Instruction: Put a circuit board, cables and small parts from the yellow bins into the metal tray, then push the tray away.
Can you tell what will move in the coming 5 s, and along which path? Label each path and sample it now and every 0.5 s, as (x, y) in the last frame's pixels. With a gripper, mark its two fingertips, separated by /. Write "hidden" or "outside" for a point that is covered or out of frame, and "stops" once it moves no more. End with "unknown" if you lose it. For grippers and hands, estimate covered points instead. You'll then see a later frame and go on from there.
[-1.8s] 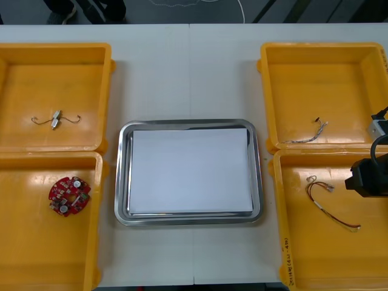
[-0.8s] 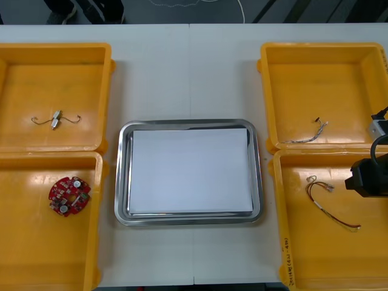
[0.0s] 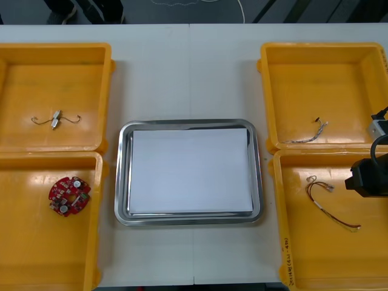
left gripper: outside outside outside outside outside outside outside (29, 189)/(11, 192) (40, 189)/(23, 192) (58, 189)/(40, 192) (68, 190)/(51, 193)
right gripper: (346, 184)/(361, 190) (346, 184)/(361, 190) (346, 184)/(361, 190) (346, 184)/(361, 190) (346, 184)/(361, 190) (346, 184)/(361, 190) (347, 191)/(363, 196) (346, 193)/(362, 202) (338, 197)/(355, 209) (327, 202)/(343, 215) (317, 209)/(334, 220)

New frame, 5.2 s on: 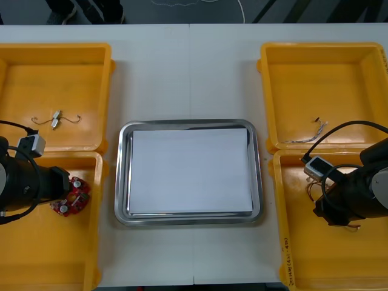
round red circuit board: (70, 196) (70, 196) (70, 196) (70, 196) (69, 196) (70, 196) (65, 196) (55, 198) (46, 200) (26, 217) (27, 225)
multicoloured cable harness: (327, 203) (327, 203) (327, 203) (327, 203) (332, 207) (338, 207) (333, 202) (320, 195) (306, 188) (301, 183) (300, 182)
left gripper: (70, 190)/(53, 194) (73, 195)/(56, 199) (75, 199)/(58, 203) (74, 199)/(59, 203) (73, 199)/(60, 205) (72, 199)/(61, 206) (67, 199)/(56, 206) (58, 201)/(47, 208) (49, 202)/(38, 209) (28, 220)/(16, 228) (29, 228)/(17, 235)
right gripper: (314, 212)/(330, 222) (313, 212)/(330, 222) (311, 213)/(327, 220) (320, 210)/(324, 213) (326, 212)/(330, 215) (334, 209)/(337, 212) (329, 199)/(333, 202) (317, 187)/(320, 191) (304, 176)/(306, 180) (299, 170)/(301, 174) (298, 169)/(301, 173)

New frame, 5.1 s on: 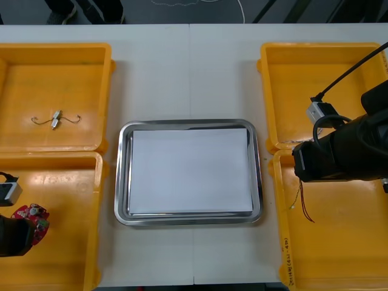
left gripper: (30, 229)/(18, 236) (35, 230)/(22, 237) (38, 231)/(18, 237) (31, 228)/(12, 234) (26, 213)/(6, 221) (26, 194)/(3, 215) (37, 198)/(14, 220) (50, 205)/(26, 227) (53, 211)/(29, 233) (53, 215)/(29, 237) (52, 217)/(28, 240)

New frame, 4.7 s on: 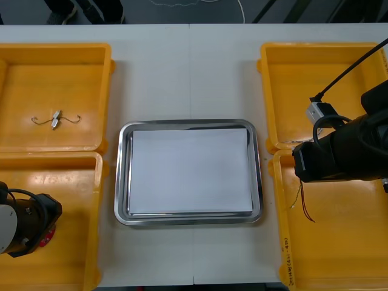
round red circuit board: (33, 230) (33, 230) (33, 230) hidden hidden hidden hidden hidden hidden (45, 150) hidden
left gripper: (52, 216)/(28, 238) (52, 217)/(28, 241) (51, 218)/(28, 242) (50, 219)/(28, 242) (49, 220)/(28, 242) (48, 221)/(28, 242) (44, 221)/(23, 243) (41, 211)/(18, 231) (51, 183)/(26, 198) (62, 155)/(35, 166) (104, 160)/(76, 168)

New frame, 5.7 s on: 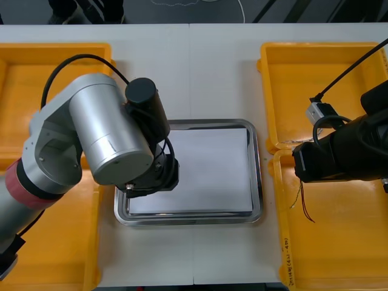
multicoloured cable harness: (300, 182) (300, 182) (300, 182) (300, 182) (300, 182) (300, 182) (301, 182) (289, 184) (270, 165) (244, 169) (227, 174)
left gripper: (164, 167)/(135, 170) (165, 181)/(136, 182) (165, 191)/(136, 192) (168, 194)/(136, 196) (172, 195)/(133, 197) (169, 181)/(132, 185) (149, 156)/(120, 165) (102, 129)/(74, 137) (52, 116)/(24, 127) (35, 122)/(7, 132) (33, 109)/(5, 116)
right gripper: (298, 169)/(301, 173) (298, 169)/(301, 173) (298, 169)/(301, 173) (298, 169)/(301, 173) (298, 169)/(301, 173) (298, 169)/(301, 173) (299, 170)/(301, 175) (286, 178)/(289, 181) (266, 168)/(269, 171) (241, 176)/(244, 179) (224, 182)/(225, 185)

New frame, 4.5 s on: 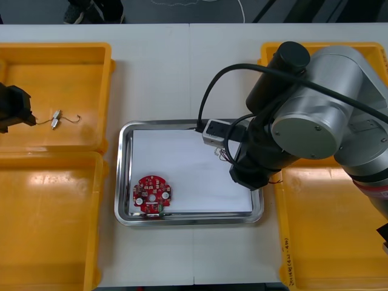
multicoloured cable harness: (244, 169) (227, 174) (210, 180) (208, 185) (209, 189) stops
small silver part with wire: (49, 118) (49, 118) (49, 118) (49, 118) (49, 118) (49, 118) (49, 118) (49, 118) (48, 118) (45, 116) (35, 106)
left gripper: (35, 122)/(7, 132) (33, 109)/(5, 116) (30, 95)/(3, 100) (33, 91)/(7, 94) (46, 97)/(28, 98) (62, 104)/(46, 105) (67, 111)/(52, 112) (65, 115)/(52, 115) (61, 115)/(51, 114) (56, 113)/(49, 111) (48, 103)/(42, 101)
right gripper: (241, 176)/(244, 179) (224, 182)/(225, 185) (206, 188)/(207, 192) (203, 194)/(204, 197) (203, 198)/(204, 202) (203, 198)/(203, 203) (202, 194)/(202, 208) (206, 184)/(208, 199) (218, 160)/(226, 173) (232, 136)/(245, 148) (253, 116)/(267, 125)

